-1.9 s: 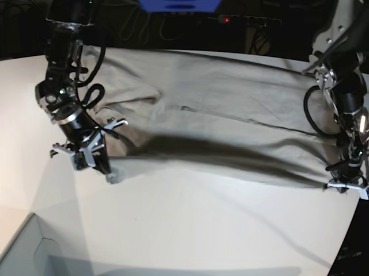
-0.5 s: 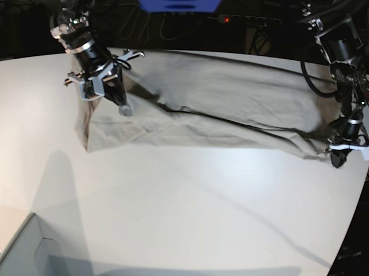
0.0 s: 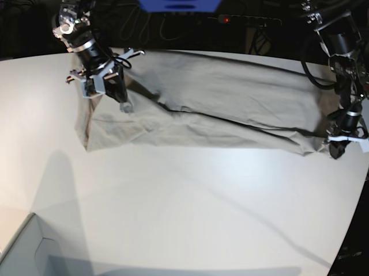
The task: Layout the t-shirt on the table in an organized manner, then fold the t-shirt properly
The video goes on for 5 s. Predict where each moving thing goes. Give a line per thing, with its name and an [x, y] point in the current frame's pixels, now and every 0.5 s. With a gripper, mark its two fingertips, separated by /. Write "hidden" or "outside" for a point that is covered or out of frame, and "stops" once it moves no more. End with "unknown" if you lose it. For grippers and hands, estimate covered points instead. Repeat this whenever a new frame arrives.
grey t-shirt: [205, 102] [205, 102] [205, 102] [205, 102] [205, 102] [208, 102] [210, 102] [210, 99] [210, 96] stops
robot's left gripper: [337, 163]/[336, 163] [339, 141]/[330, 147] [361, 146]/[350, 153] [353, 154]/[340, 160] [348, 150]/[334, 152] [336, 152]/[335, 153] [359, 166]/[359, 167] [359, 153]/[358, 153] [352, 133]/[351, 134] [360, 124]/[360, 124] [354, 115]/[353, 115]
robot's right gripper: [125, 106]/[124, 106] [125, 107]/[124, 108] [125, 107]/[124, 108] [125, 108]/[124, 108] [125, 108]/[124, 108] [125, 108]/[124, 108] [125, 108]/[124, 109] [119, 105]/[118, 105] [120, 94]/[119, 95] [113, 92]/[112, 93] [115, 87]/[114, 87]

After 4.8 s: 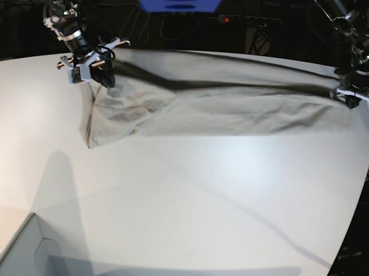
grey t-shirt: [209, 95] [211, 96] [212, 97] [211, 97] [208, 96] [206, 94] [205, 92] [203, 91] stops
robot's left gripper: [353, 111]/[352, 111] [360, 136]/[360, 137] [359, 169]/[359, 170] [356, 153]/[356, 154] [352, 138]/[352, 138] [352, 134]/[351, 134] [344, 127]/[344, 127] [346, 125]/[342, 128] [347, 121]/[342, 124] [351, 113]/[339, 120] [342, 117]/[340, 118]
robot's right gripper: [114, 89]/[113, 90] [116, 85]/[115, 85] [113, 94]/[112, 94] [120, 84]/[119, 85] [123, 73]/[122, 73] [129, 62]/[128, 62] [128, 58]/[128, 58] [112, 65]/[111, 66] [114, 72]/[107, 74] [115, 75]/[106, 78] [115, 81]/[106, 83]

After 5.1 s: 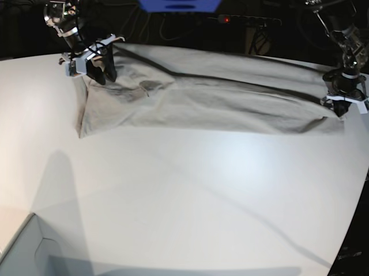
grey t-shirt: [201, 90] [211, 94] [209, 94] [208, 96] [207, 101] [205, 108] [203, 114] stops
robot's left gripper: [342, 118]/[341, 119] [358, 147]/[356, 147] [339, 148]/[337, 149] [329, 153]/[327, 154] [342, 154]/[340, 155] stops
robot's right gripper: [115, 84]/[106, 87] [116, 104]/[108, 107] [104, 109]/[95, 112] [119, 84]/[110, 87] [116, 120]/[108, 122] [106, 106]/[96, 111] [127, 76]/[110, 83] [125, 81]/[109, 88] [127, 80]/[112, 86] [116, 97]/[115, 98] [113, 137]/[112, 138]

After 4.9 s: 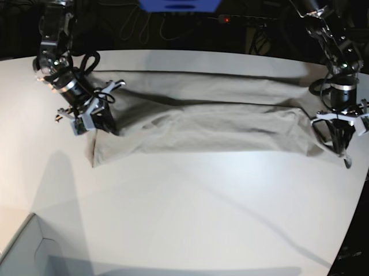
grey t-shirt: [205, 114] [205, 114] [205, 114] [192, 114] [184, 115] stops
robot's left gripper: [343, 154]/[341, 155] [342, 154]/[340, 154] [341, 154]/[339, 154] [290, 150]/[288, 150] [226, 148]/[223, 147] [214, 136]/[209, 135] [204, 143]/[187, 138] [246, 136]/[228, 134] [191, 108]/[174, 103] [198, 113]/[181, 107] [259, 126]/[244, 126]
robot's right gripper: [113, 135]/[112, 135] [112, 131]/[107, 134] [90, 135]/[72, 139] [91, 129]/[72, 133] [91, 128]/[72, 132] [91, 126]/[72, 130] [93, 127]/[74, 131] [99, 132]/[82, 135] [99, 135]/[81, 138] [99, 135]/[82, 138] [116, 124]/[99, 129]

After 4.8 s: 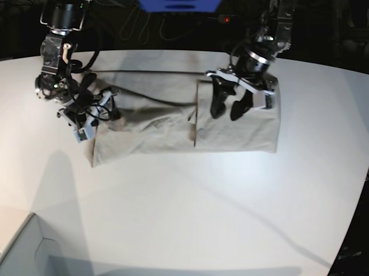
robot's left gripper: [234, 124]/[218, 122] [287, 128]/[273, 130] [289, 128]/[274, 130] stops
robot's right gripper: [117, 124]/[99, 129] [98, 130]/[81, 134] [100, 127]/[83, 130] [102, 127]/[85, 131] [109, 130]/[93, 134] [106, 132]/[90, 136] [98, 134]/[82, 136] [104, 133]/[87, 136] [103, 134]/[87, 137] [105, 132]/[88, 135] [108, 132]/[94, 134]

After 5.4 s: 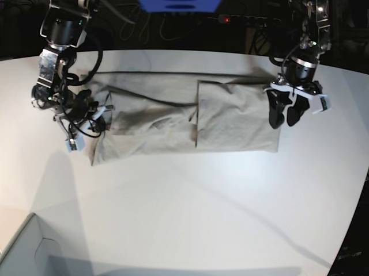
grey t-shirt: [183, 114] [185, 114] [193, 114] [211, 115] [224, 115] [232, 115] [236, 116] [237, 116] [236, 112] stops
robot's left gripper: [291, 130]/[277, 132] [308, 128]/[295, 131] [312, 123]/[300, 129] [307, 124]/[295, 129] [307, 123]/[295, 128] [306, 119]/[294, 124] [305, 117]/[294, 122] [297, 118]/[285, 122] [303, 111]/[291, 115] [314, 131]/[300, 135] [282, 147]/[268, 151]
robot's right gripper: [104, 131]/[102, 131] [104, 135]/[102, 136] [126, 143]/[125, 144] [180, 140]/[178, 142] [233, 140]/[232, 142] [250, 141]/[249, 143] [272, 142]/[270, 144] [278, 133]/[275, 137] [265, 152]/[252, 164] [210, 154]/[197, 162] [179, 140]/[165, 148]

